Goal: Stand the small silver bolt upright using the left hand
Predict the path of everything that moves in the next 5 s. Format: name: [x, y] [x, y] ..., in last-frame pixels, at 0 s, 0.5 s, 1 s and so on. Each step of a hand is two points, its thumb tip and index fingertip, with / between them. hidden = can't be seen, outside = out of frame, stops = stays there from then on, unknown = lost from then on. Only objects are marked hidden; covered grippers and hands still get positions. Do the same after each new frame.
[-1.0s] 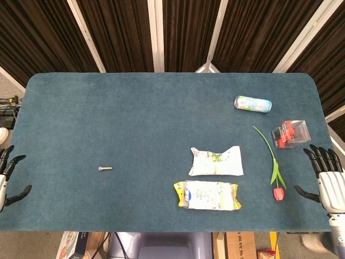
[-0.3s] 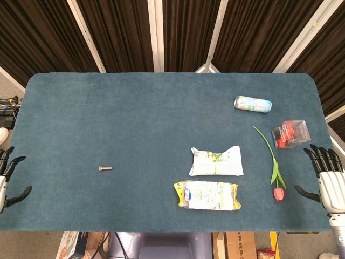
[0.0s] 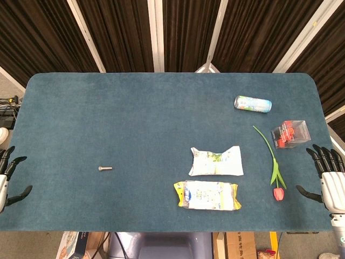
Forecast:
small silver bolt: [105, 168] [105, 168] [105, 168] [105, 168] [105, 168] [105, 168] [105, 168] [105, 168] [105, 168] [106, 167] [102, 161]
left hand: [32, 186]/[27, 158] [45, 168]/[43, 141] [73, 161]/[75, 139] [95, 168]/[97, 149] [105, 172]/[107, 157] [108, 172]/[109, 161] [110, 172]/[111, 165] [110, 170]/[110, 166] [110, 170]/[111, 166] [111, 169]/[111, 166] [106, 162]/[106, 159]

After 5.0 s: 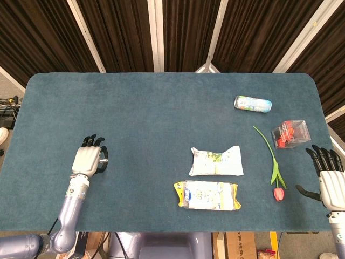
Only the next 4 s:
small silver bolt: [102, 161] [102, 159] [103, 160] [103, 163] [103, 166] [103, 169] stops
left hand: [106, 162]/[106, 159] [104, 160]/[104, 157] [103, 162]/[103, 158] [103, 165]/[103, 161] [102, 168]/[102, 164] [100, 170]/[101, 164] [96, 169]/[101, 153] [49, 168]/[47, 146] [27, 178]/[16, 147]

